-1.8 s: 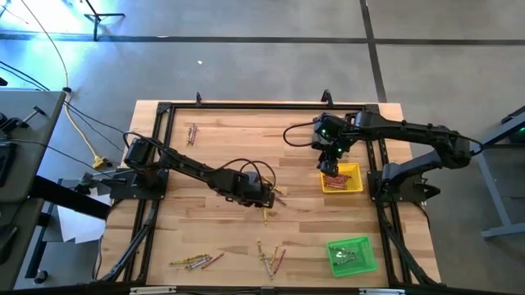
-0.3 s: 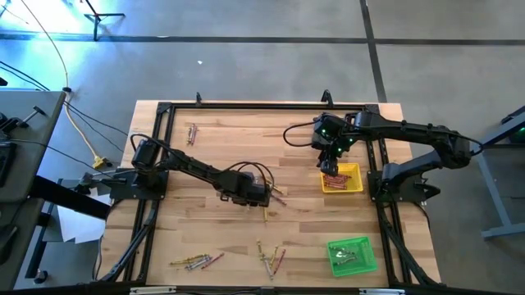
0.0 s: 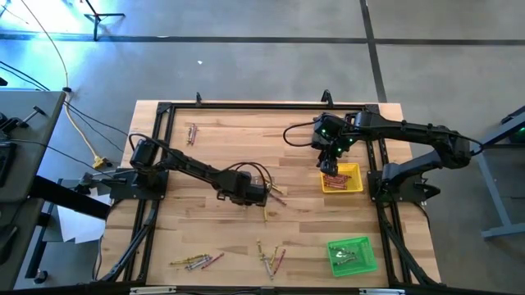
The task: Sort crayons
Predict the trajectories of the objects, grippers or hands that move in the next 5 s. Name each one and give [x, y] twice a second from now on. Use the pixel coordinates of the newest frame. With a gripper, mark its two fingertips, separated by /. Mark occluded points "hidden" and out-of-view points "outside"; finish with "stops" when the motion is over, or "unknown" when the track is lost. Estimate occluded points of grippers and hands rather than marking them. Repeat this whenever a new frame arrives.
gold crayon: [245, 200] hidden [269, 134] [276, 132] [280, 131] [281, 130] [295, 123] [318, 123] [325, 129] [330, 133] hidden
robot's left gripper: [242, 199]/[243, 200] [252, 180]/[252, 180] [270, 137]/[270, 137] [278, 131]/[278, 131] [282, 131]/[282, 131] [282, 129]/[282, 129] [280, 130]/[283, 132] [281, 131]/[284, 133] [281, 137]/[284, 140] [250, 172]/[255, 174] [256, 185]/[261, 186]
robot's right gripper: [318, 166]/[319, 160] [309, 160]/[311, 154] [278, 129]/[281, 126] [279, 124]/[282, 121] [279, 124]/[282, 121] [279, 121]/[279, 121] [297, 111]/[298, 111] [321, 118]/[322, 118] [329, 130]/[334, 127] [319, 145]/[322, 141] [316, 157]/[319, 153]

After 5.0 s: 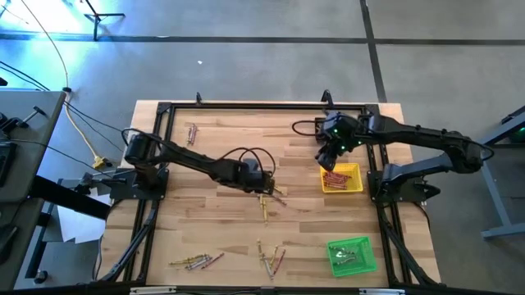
silver crayon: [257, 187] [256, 187] [252, 186] [252, 176] [269, 130] [272, 129] [275, 129] [276, 129] hidden hidden hidden
robot's left gripper: [256, 185]/[261, 186] [254, 182]/[259, 183] [251, 183]/[253, 183] [255, 172]/[255, 172] [270, 125]/[270, 126] [273, 117]/[273, 117] [276, 123]/[276, 123] [277, 124]/[277, 124] [275, 126]/[277, 128] [274, 133]/[277, 135] [268, 131]/[271, 134]
robot's right gripper: [316, 157]/[319, 153] [314, 160]/[317, 155] [314, 159]/[316, 155] [310, 156]/[313, 152] [289, 132]/[292, 130] [274, 137]/[277, 134] [272, 134]/[275, 131] [273, 132]/[273, 132] [285, 128]/[285, 127] [362, 195]/[362, 194] [364, 242]/[364, 241]

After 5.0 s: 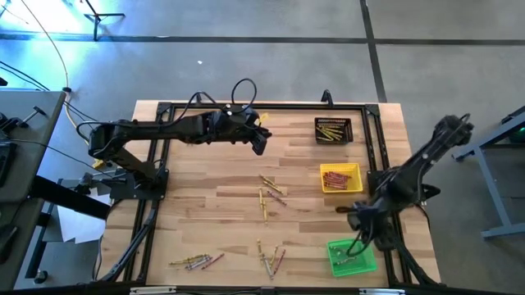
gold crayon: [267, 180] [267, 180] [267, 180] [267, 180] [267, 180] [267, 180] [267, 180] [267, 181] [267, 181] [267, 181] [277, 153]
gold crayon: [273, 188] [273, 188] [273, 188] [273, 188] [273, 188] [273, 188] [273, 188] [272, 186] [270, 184] [268, 183] [278, 155]
robot's left gripper: [268, 131]/[271, 134] [267, 128]/[270, 130] [266, 138]/[269, 141] [237, 138]/[240, 142] [219, 125]/[222, 129] [212, 124]/[215, 128] stops
robot's right gripper: [364, 242]/[364, 241] [359, 254]/[356, 250] [355, 240]/[353, 236] [311, 184]/[313, 180] [279, 164]/[282, 161] [264, 170]/[267, 167] [264, 175]/[266, 172] [261, 176]/[264, 173] [263, 181]/[266, 178] [265, 176]/[266, 176] [282, 147]/[282, 147]

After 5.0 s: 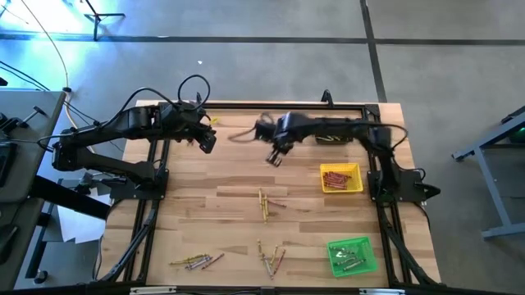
gold crayon: [277, 153] [307, 138] [328, 131] [331, 131] hidden [331, 131] stops
gold crayon: [278, 155] [309, 140] [331, 133] [333, 133] hidden [333, 133] stops
pink crayon: [276, 204] [276, 204] [276, 204] [276, 204] [276, 204] [276, 204] hidden hidden hidden hidden [333, 176]
robot's left gripper: [211, 128]/[215, 131] [209, 124]/[212, 128] [206, 118]/[209, 121] [210, 120]/[214, 122] [221, 140]/[225, 143] [223, 160]/[225, 164] [224, 160]/[226, 164] [224, 158]/[225, 162] [224, 156]/[225, 161] [223, 156]/[225, 160] [223, 151]/[225, 156]
robot's right gripper: [282, 147]/[282, 147] [319, 125]/[319, 125] [323, 125]/[326, 123] [304, 137]/[306, 133] [289, 158]/[291, 154] [279, 199]/[281, 195] [277, 203]/[278, 198] [278, 207]/[278, 202] [281, 197]/[282, 196] [289, 182]/[289, 182] [337, 173]/[337, 172]

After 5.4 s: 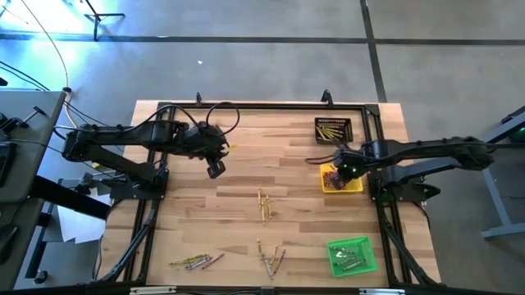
gold crayon: [269, 206] [269, 206] [269, 206] [269, 206] [269, 206] [269, 206] [269, 206] [270, 204] [290, 170] [315, 129] [331, 130]
robot's left gripper: [224, 149]/[226, 154] [227, 150]/[229, 155] [210, 177]/[211, 181] [210, 183]/[211, 188] [210, 183]/[212, 187] [210, 183]/[212, 187] [210, 183]/[212, 187] [208, 183]/[210, 187] [204, 180]/[206, 184] [205, 177]/[207, 181] [208, 170]/[211, 173]
robot's right gripper: [339, 176]/[340, 175] [317, 162]/[319, 160] [288, 174]/[291, 173] [276, 195]/[279, 193] [269, 200]/[272, 197] [268, 203]/[272, 201] [274, 201]/[277, 199] [275, 200]/[276, 200] [295, 173]/[296, 172] [315, 129]/[315, 128] [326, 126]/[327, 125]

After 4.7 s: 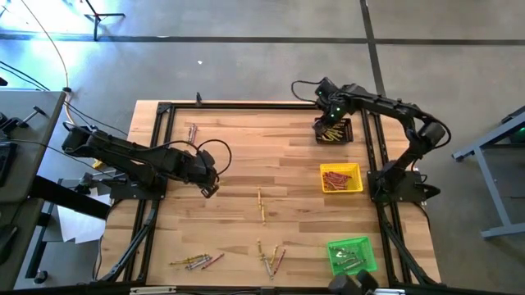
gold crayon: [263, 215] [263, 215] [263, 215] [263, 215] [263, 215] [263, 215] hidden hidden hidden hidden [323, 134]
gold crayon: [259, 197] [259, 197] [259, 197] hidden hidden hidden hidden hidden hidden [239, 189] [235, 188]
robot's right gripper: [324, 125]/[325, 125] [325, 126]/[328, 124] [306, 146]/[310, 143] [276, 187]/[281, 185] [266, 205]/[271, 202] [264, 213]/[269, 210] [261, 217]/[266, 214] [267, 214]/[269, 212] [272, 208]/[272, 207] [303, 166]/[303, 165] [318, 129]/[319, 129]

